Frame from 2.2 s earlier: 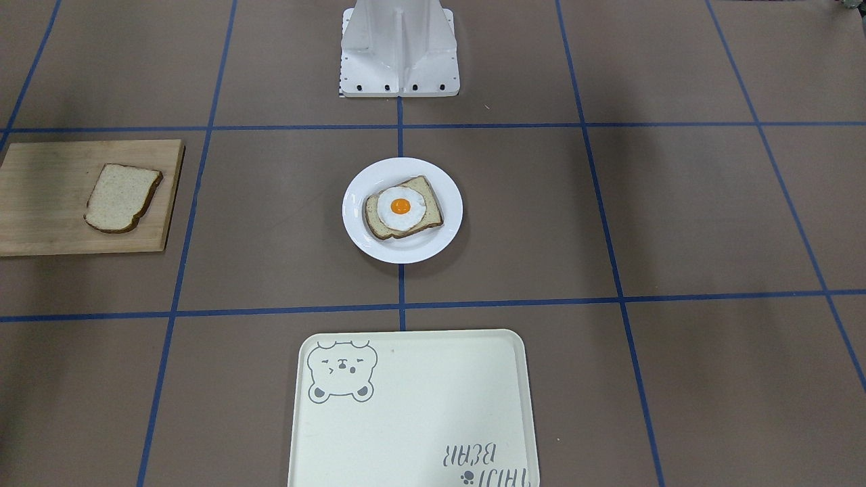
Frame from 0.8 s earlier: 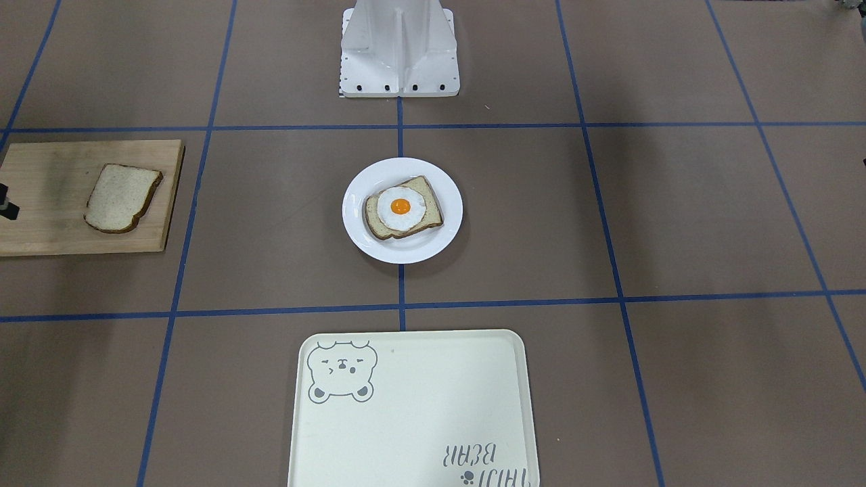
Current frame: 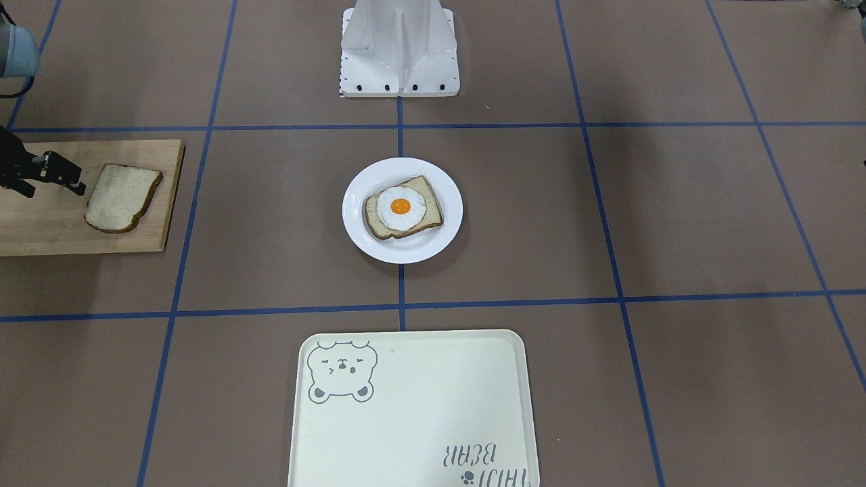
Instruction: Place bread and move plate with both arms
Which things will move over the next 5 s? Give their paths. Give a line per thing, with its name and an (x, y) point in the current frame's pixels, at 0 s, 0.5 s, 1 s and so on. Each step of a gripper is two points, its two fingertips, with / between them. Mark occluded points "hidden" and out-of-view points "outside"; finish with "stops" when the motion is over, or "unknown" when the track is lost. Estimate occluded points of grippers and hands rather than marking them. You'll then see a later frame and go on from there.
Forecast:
plain bread slice: (123, 198) (123, 198) (123, 198) (123, 198) (122, 198) (121, 198) (127, 199) (136, 201) (182, 199) (269, 192) (357, 186)
robot's right gripper: (82, 191)/(35, 193) (103, 193)/(57, 193) (109, 192)/(66, 193) (105, 195)/(80, 195) (104, 195)/(83, 195) (99, 194)/(94, 194) (99, 186)/(97, 186) (90, 180)/(89, 180) (157, 197)/(156, 197) (301, 197)/(300, 198) (377, 178)/(375, 178)

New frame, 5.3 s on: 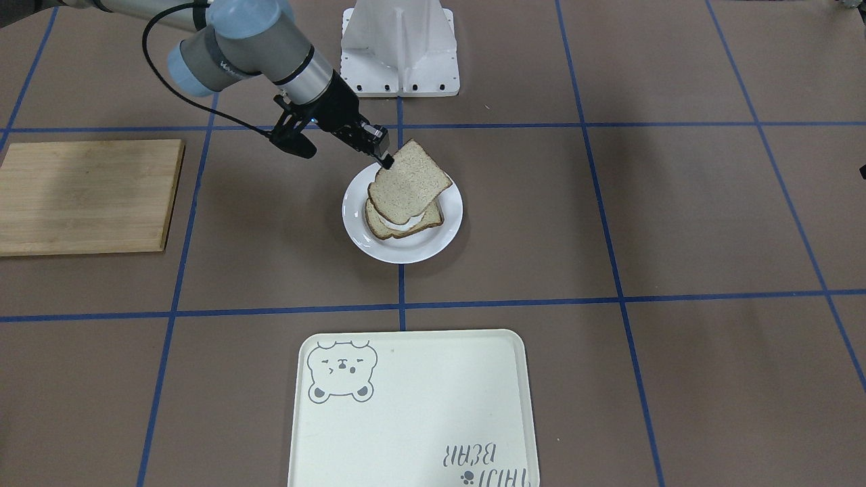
plain bread slice: (409, 183) (405, 185) (401, 187) (397, 189) (396, 193) (396, 196) stops
robot's left gripper: outside/(863, 176) outside/(863, 176) outside/(863, 176) outside/(863, 176) outside/(863, 175) outside/(863, 175) outside/(863, 175) outside/(863, 175) outside/(864, 177) (842, 202)/(796, 197) (675, 208)/(634, 206)
robot's right gripper: (390, 167)/(389, 166) (390, 167)/(390, 167) (388, 168)/(388, 168) (389, 168)/(388, 168) (386, 177)/(385, 177) (388, 178)/(387, 178) (388, 180)/(387, 180) (388, 181)/(386, 180) (395, 181)/(381, 173) (368, 204)/(339, 196) (285, 241)/(246, 235)

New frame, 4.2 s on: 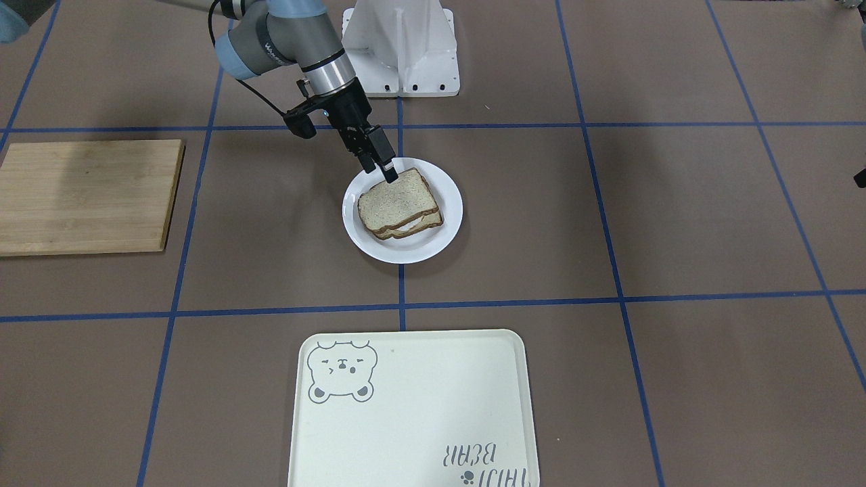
robot's left gripper: outside/(858, 184) (786, 209)/(744, 205) (619, 206)/(579, 204) (528, 211)/(500, 207) (471, 198)/(448, 192) (459, 194)/(438, 188) (454, 194)/(437, 189) (452, 195)/(436, 190) (447, 195)/(434, 191) (440, 194)/(438, 193) (437, 188)/(435, 188)
robot's right gripper: (393, 183)/(372, 174) (342, 219)/(309, 211) (257, 250)/(216, 243) (217, 262)/(171, 257) (188, 269)/(140, 264) (182, 272)/(134, 267) stops

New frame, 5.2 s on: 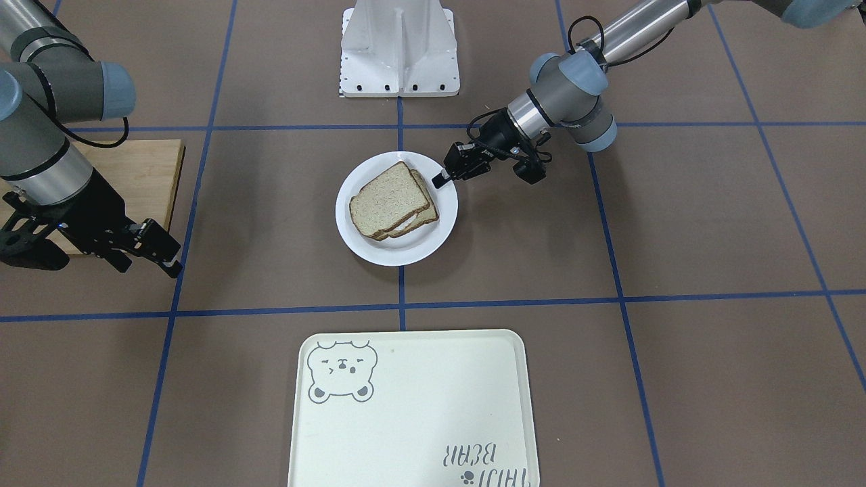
plain bread slice: (388, 199) (399, 235) (411, 297) (419, 375) (416, 392) (412, 405) stops
round white plate: (396, 208) (407, 244) (420, 303) (430, 378) (428, 390) (426, 398) stops
bread slice with egg topping: (398, 206) (409, 240) (421, 297) (431, 371) (430, 384) (427, 392) stops
robot's left gripper: (435, 186)/(434, 186) (440, 203)/(439, 203) (453, 269)/(452, 269) (456, 327)/(455, 328) (446, 350)/(445, 351) (449, 349)/(442, 354) (469, 316)/(458, 322) (537, 295)/(522, 298) (705, 323)/(671, 326) outside/(810, 301) outside/(816, 239)
robot's right gripper: (177, 273)/(129, 269) (175, 274)/(127, 269) (166, 277)/(119, 271) (156, 273)/(109, 267) (153, 272)/(106, 266) (156, 272)/(109, 266) (158, 274)/(110, 267) (123, 278)/(73, 272) (56, 283)/outside (42, 280)/outside (10, 260)/outside

